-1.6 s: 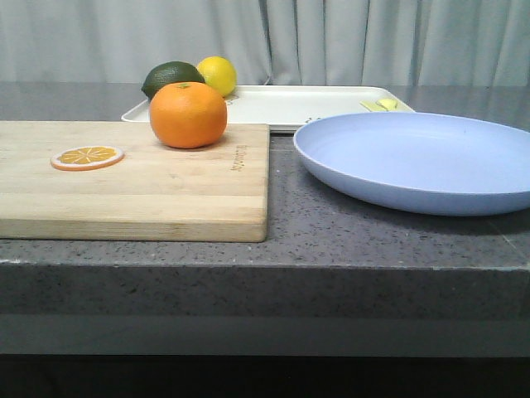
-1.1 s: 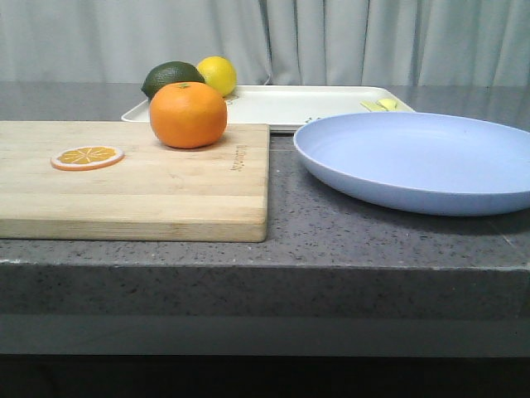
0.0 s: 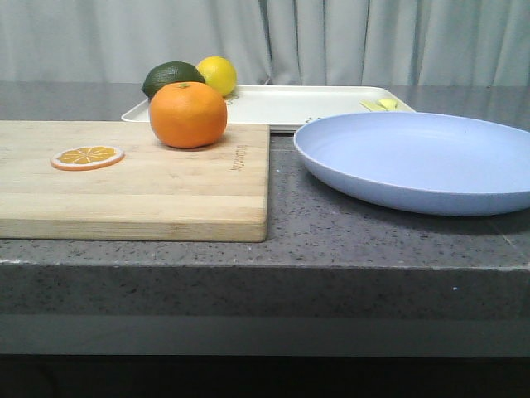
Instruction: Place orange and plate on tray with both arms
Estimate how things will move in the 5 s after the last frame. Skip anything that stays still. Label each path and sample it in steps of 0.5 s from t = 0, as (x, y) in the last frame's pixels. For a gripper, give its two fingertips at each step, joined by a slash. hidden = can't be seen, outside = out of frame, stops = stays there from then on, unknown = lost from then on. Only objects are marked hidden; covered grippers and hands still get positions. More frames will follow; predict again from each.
whole orange: (188, 115) (188, 115) (188, 115) (188, 115) (188, 115) (188, 115) (210, 106) (263, 84) (381, 123) (409, 132) (416, 134)
left gripper: outside outside outside outside outside (146, 72)/(220, 90) (180, 97)/(254, 121) (230, 80)/(309, 102) (344, 118)/(427, 144) outside outside

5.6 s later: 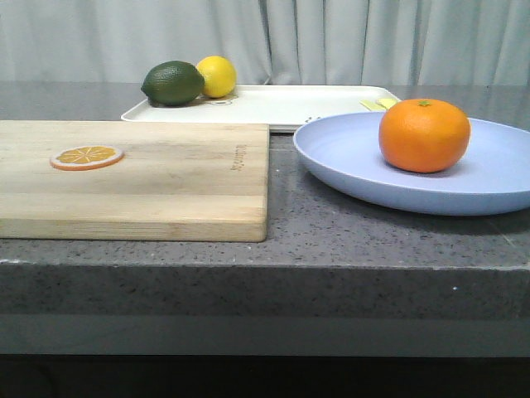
whole orange: (425, 135) (425, 135) (425, 135) (425, 135) (425, 135) (423, 130) (420, 124) (388, 84) (326, 71) (306, 81) (300, 85)
light blue plate: (426, 163) (426, 163) (426, 163) (426, 163) (426, 163) (426, 158) (423, 152) (392, 111) (327, 91) (305, 95) (299, 99)
right gripper: outside outside outside outside (521, 154)/(528, 191) outside outside (481, 112)/(494, 125) (408, 94)/(417, 106) (375, 98)/(380, 109) (363, 92)/(379, 106)

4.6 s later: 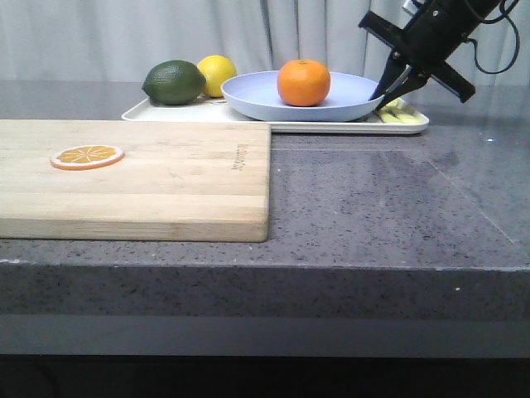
right gripper: (371, 99)/(376, 110) (361, 91)/(380, 106) outside outside outside outside outside outside outside outside outside

